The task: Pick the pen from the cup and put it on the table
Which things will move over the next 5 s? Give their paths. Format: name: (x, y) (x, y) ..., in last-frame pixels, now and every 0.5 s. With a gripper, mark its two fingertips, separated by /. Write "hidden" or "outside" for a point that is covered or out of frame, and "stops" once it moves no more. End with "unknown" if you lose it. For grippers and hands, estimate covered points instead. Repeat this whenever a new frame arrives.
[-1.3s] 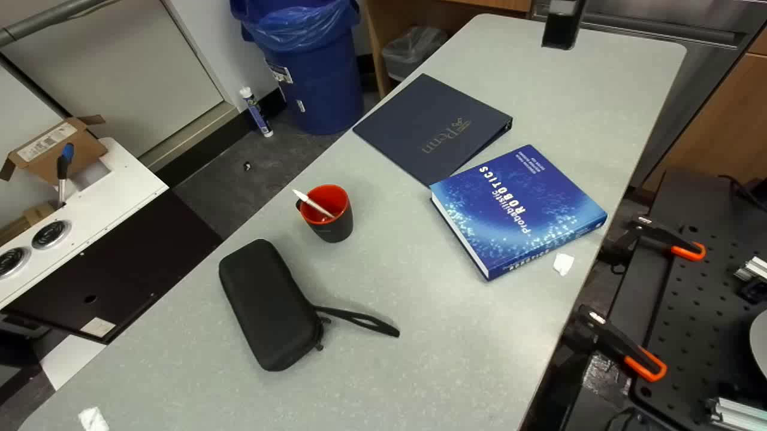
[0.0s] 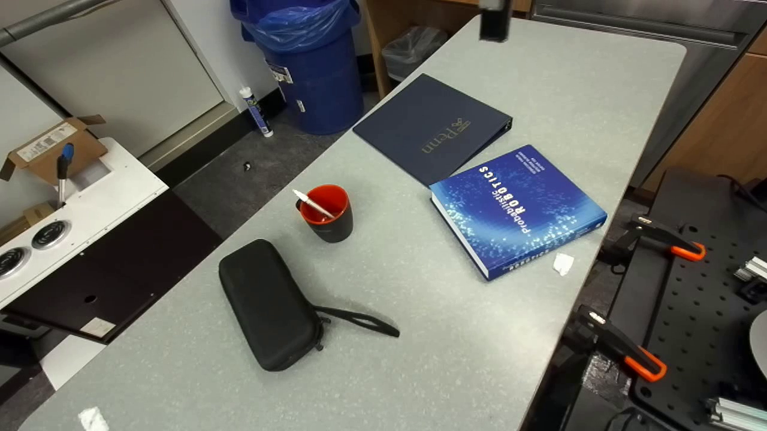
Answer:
white pen: (315, 205) (315, 205) (315, 205) (315, 205) (315, 205) (315, 205) (315, 205) (315, 205) (315, 203) (315, 199) (316, 167)
black robot gripper: (494, 40)/(527, 0) (433, 71)/(471, 20) (372, 102)/(414, 41) (333, 132)/(376, 73) (308, 161)/(349, 113) (283, 190)/(323, 153) (280, 212)/(318, 177) (282, 212)/(315, 179) (288, 200)/(308, 181) (294, 185)/(300, 180) (294, 143)/(300, 138)

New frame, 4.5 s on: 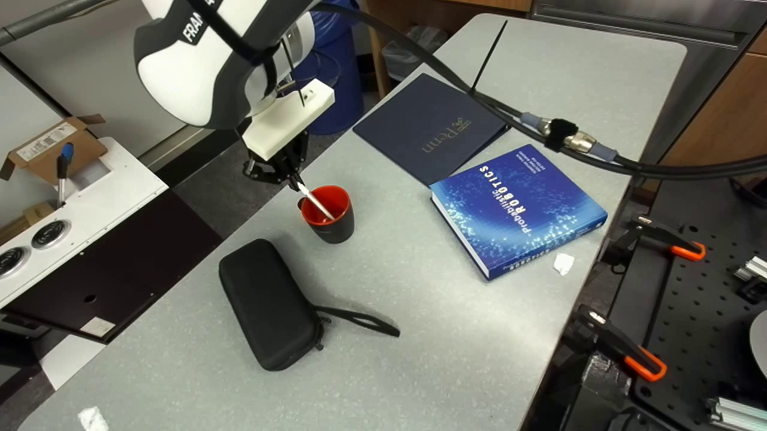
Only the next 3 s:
white pen: (315, 201) (312, 166) (361, 183) (398, 195) (392, 189) (391, 185) (406, 176)
black robot gripper: (295, 188)/(301, 183) (291, 141)/(297, 137) (338, 162)/(344, 156) (375, 176)/(381, 171) (371, 169)/(379, 163) (363, 167)/(379, 157) (349, 163)/(382, 140)

